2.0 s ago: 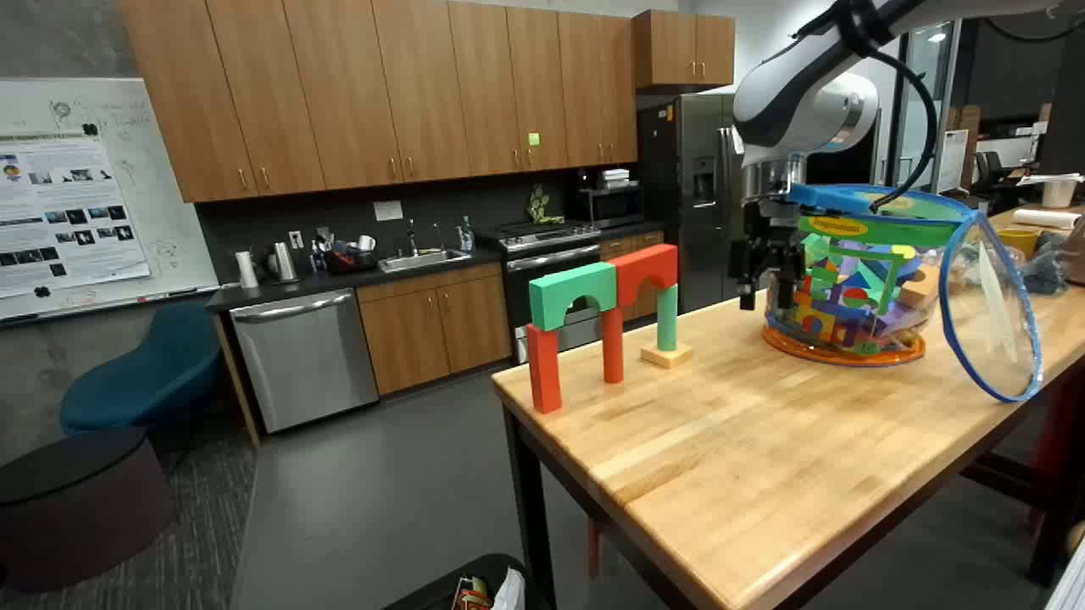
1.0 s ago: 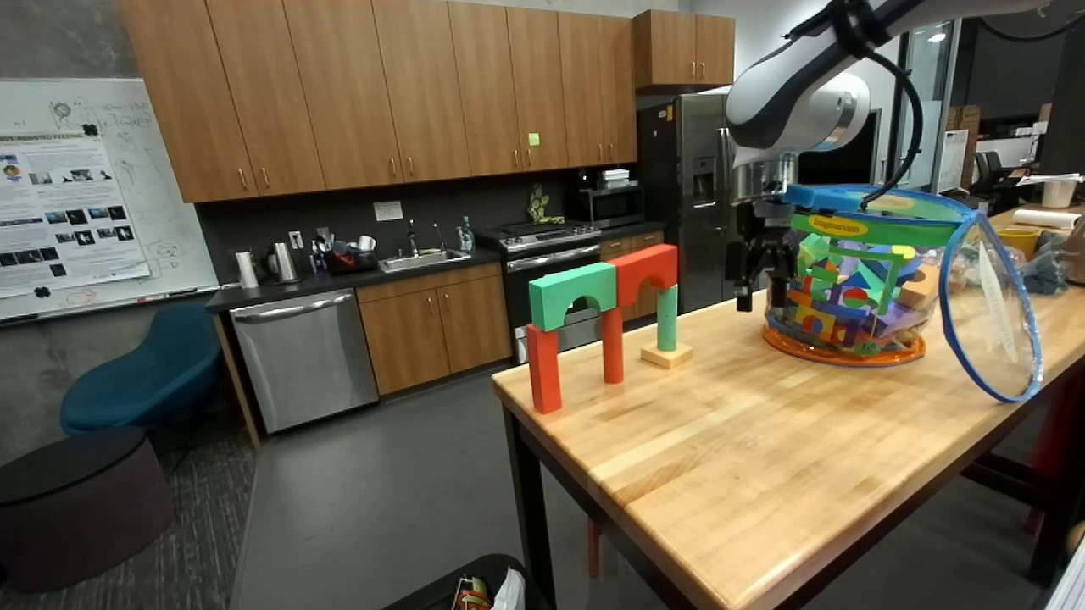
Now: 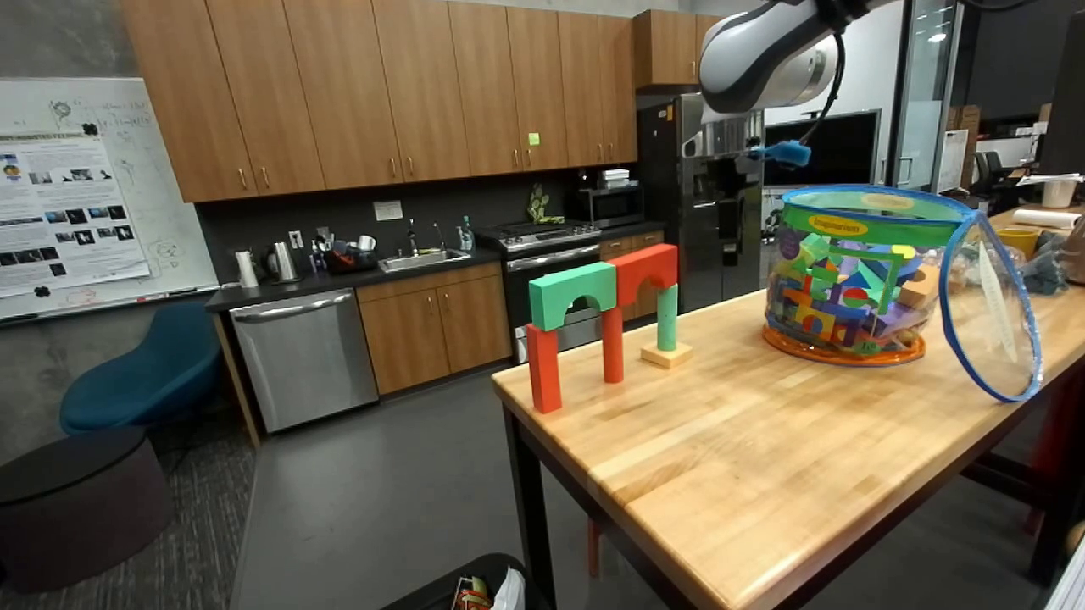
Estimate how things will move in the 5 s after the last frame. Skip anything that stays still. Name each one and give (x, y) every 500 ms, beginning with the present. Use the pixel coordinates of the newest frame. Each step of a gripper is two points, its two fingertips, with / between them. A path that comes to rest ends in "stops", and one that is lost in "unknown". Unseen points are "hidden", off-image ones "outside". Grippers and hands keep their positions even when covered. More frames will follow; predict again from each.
red arch block: (643, 273) (643, 273) (643, 273) (643, 273) (643, 273) (642, 272) (638, 267) (650, 249) (690, 214) (741, 177) (789, 161)
green arch block: (573, 293) (573, 293) (573, 293) (573, 293) (573, 293) (573, 293) (573, 293) (592, 382) (593, 431) stops
red cylinder block: (612, 344) (612, 344) (612, 344) (612, 344) (612, 344) (612, 344) (612, 344) (633, 377) (646, 393) stops
gripper: (735, 256)/(731, 268) (706, 239)/(718, 248) (673, 239)/(701, 246) (629, 240)/(667, 250) (612, 251)/(650, 263) (614, 257)/(648, 268) (626, 266)/(642, 272) (639, 250)/(654, 255) (681, 214)/(694, 220) (729, 173)/(737, 181) (776, 153)/(779, 161)

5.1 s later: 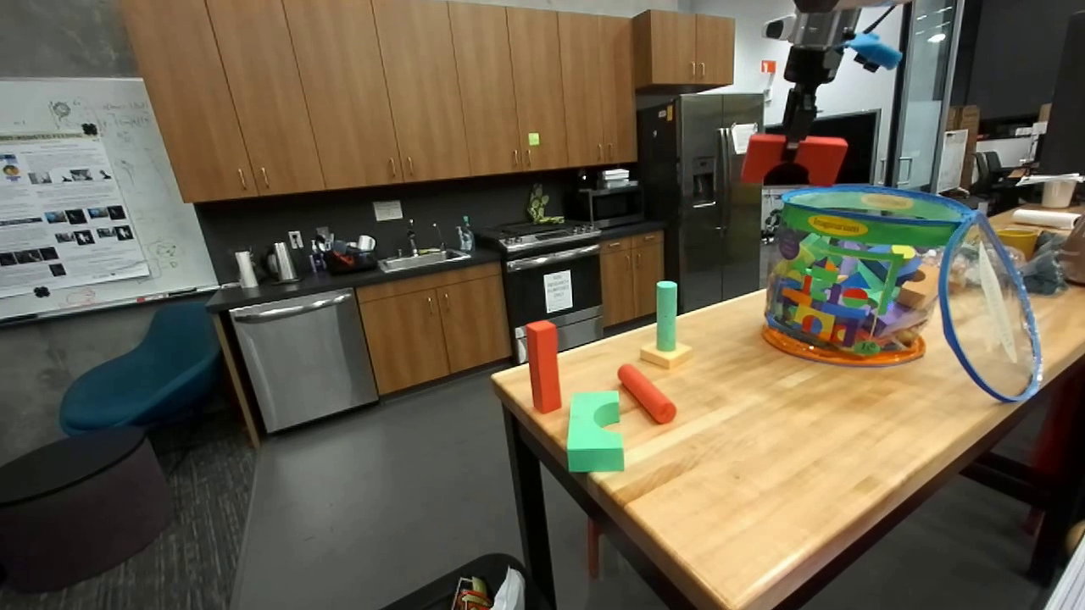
red arch block: (795, 159) (832, 176) (846, 178) (845, 181) (852, 180) (870, 174) (879, 175) (879, 197) (876, 239) (875, 266) (875, 266)
gripper: (784, 155)/(786, 163) (822, 173)/(824, 179) (836, 175)/(836, 181) (836, 177)/(834, 182) (842, 177)/(837, 182) (867, 166)/(861, 175) (871, 169)/(865, 178) (871, 175)/(864, 183) (869, 167)/(853, 182) (854, 170)/(831, 178) (819, 168)/(793, 174)

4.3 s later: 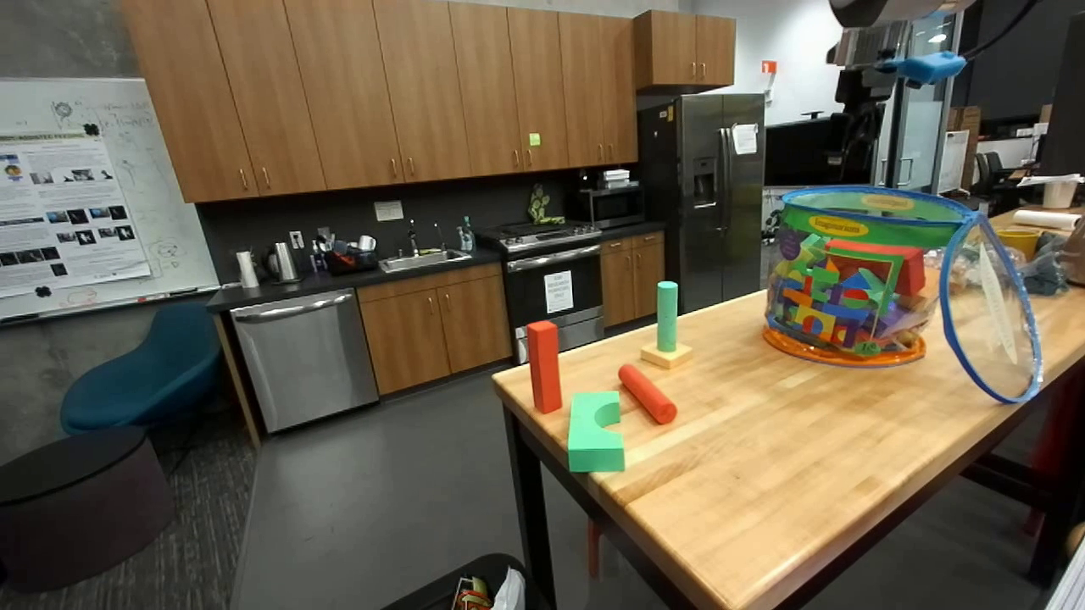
green cylinder block: (666, 319) (666, 319) (666, 319) (666, 319) (666, 319) (666, 319) (667, 319) (669, 317) (673, 288) (675, 277) (675, 276)
orange square block: (666, 354) (666, 354) (666, 354) (666, 354) (666, 354) (666, 354) (666, 354) (668, 354) (669, 326) (667, 318) (663, 318)
gripper: (856, 169)/(834, 179) (838, 168)/(814, 175) (772, 175)/(740, 181) (701, 224)/(664, 230) (700, 279)/(664, 287) (698, 288)/(665, 296) (688, 294)/(659, 302) (680, 304)/(666, 308) (683, 278)/(670, 281) (692, 250)/(679, 250) (690, 262)/(676, 260)

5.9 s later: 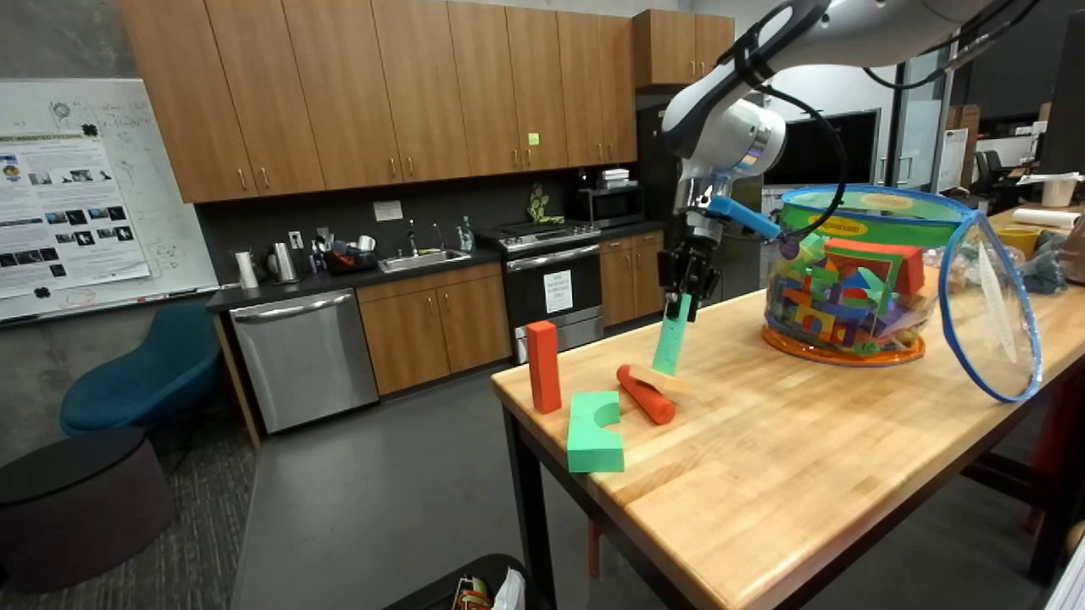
red cylinder block: (646, 393) (648, 393) (651, 393) (651, 393) (653, 391) (656, 390) (664, 389) stops
green cylinder block: (671, 336) (679, 338) (693, 342) (694, 342) (704, 339) (714, 338) (724, 337) (734, 338) (743, 338) (751, 337) (760, 336)
orange square block: (658, 380) (664, 383) (676, 388) (679, 386) (687, 381) (692, 376) (697, 372) (705, 369) (713, 367) (721, 366) (731, 365)
gripper: (688, 323)/(674, 319) (694, 326)/(680, 322) (710, 332)/(695, 328) (711, 332)/(696, 328) (723, 329)/(707, 326) (734, 328)/(717, 326) (744, 330)/(726, 329) (755, 329)/(737, 330) (765, 328)/(746, 331) (773, 328)/(754, 332) (787, 325)/(767, 330)

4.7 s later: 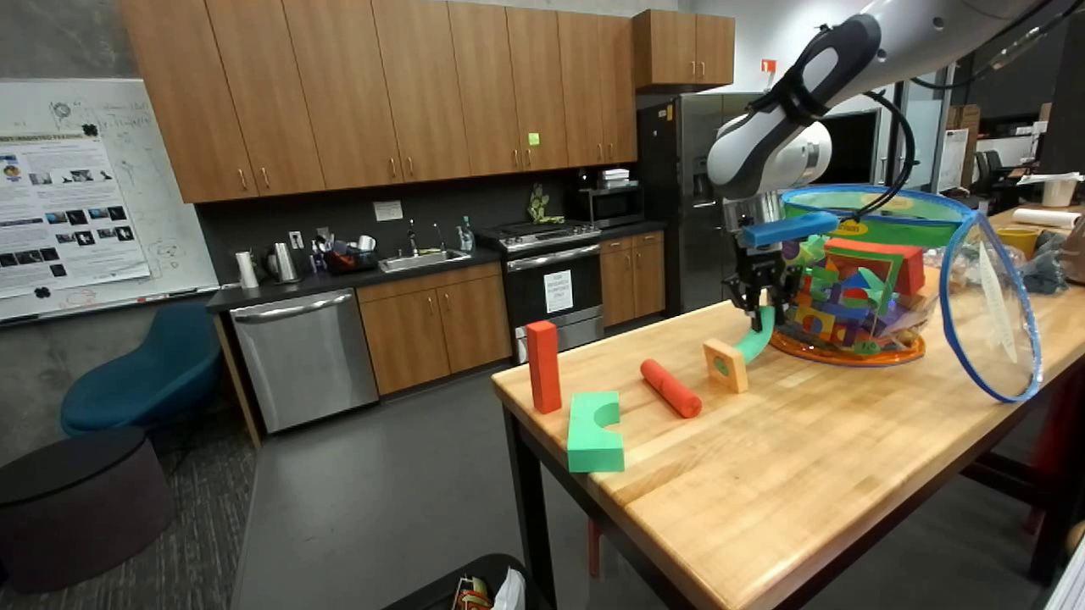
green cylinder block: (756, 337) (764, 336) (741, 315) (734, 259) (761, 180) (801, 128) (836, 139) (852, 158) (887, 210) (892, 217) (892, 217)
orange square block: (726, 366) (735, 364) (730, 355) (718, 301) (737, 224) (770, 170) (809, 178) (825, 200) (849, 237) stops
gripper: (779, 327)/(760, 331) (789, 324)/(770, 329) (759, 301)/(742, 304) (755, 244)/(740, 245) (784, 164)/(769, 163) (828, 113)/(811, 110) (863, 125)/(843, 125) (877, 147)/(857, 148) (856, 143)/(822, 145) (781, 138)/(735, 138) (694, 198)/(651, 198)

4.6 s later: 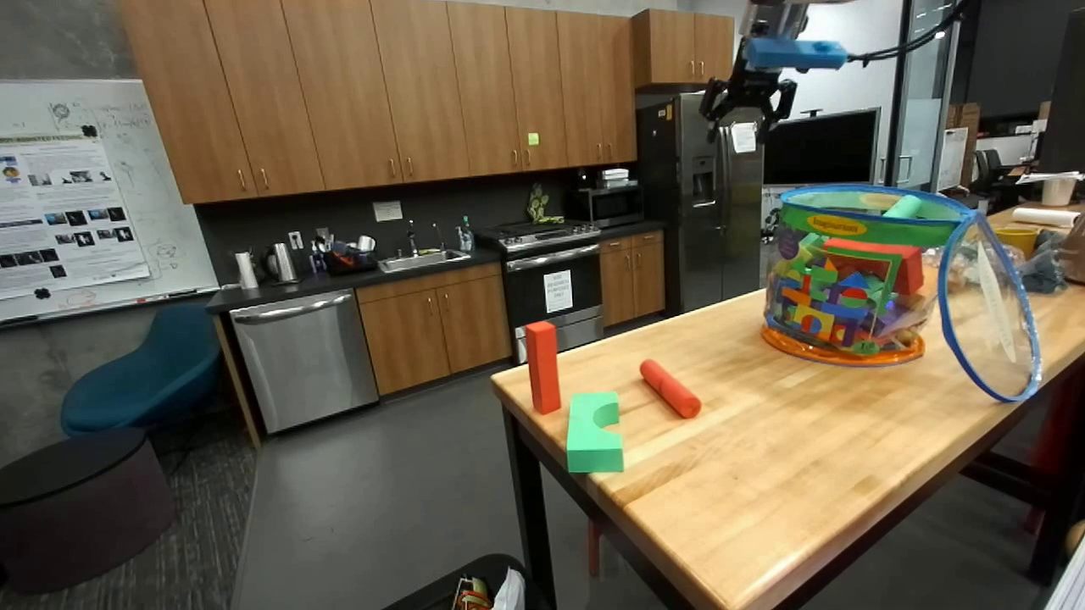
red cylinder block: (671, 388) (671, 388) (671, 388) (671, 388) (671, 388) (673, 388) (677, 380) (684, 355) (697, 308) (719, 261) (761, 215)
gripper: (759, 144)/(713, 143) (687, 212)/(645, 213) (681, 272)/(640, 274) (679, 317)/(640, 321) (686, 356)/(649, 364) (683, 379)/(655, 386) (673, 384)/(658, 388) (682, 354)/(668, 359) (694, 304)/(679, 309) (712, 256)/(696, 260) (755, 208)/(738, 210)

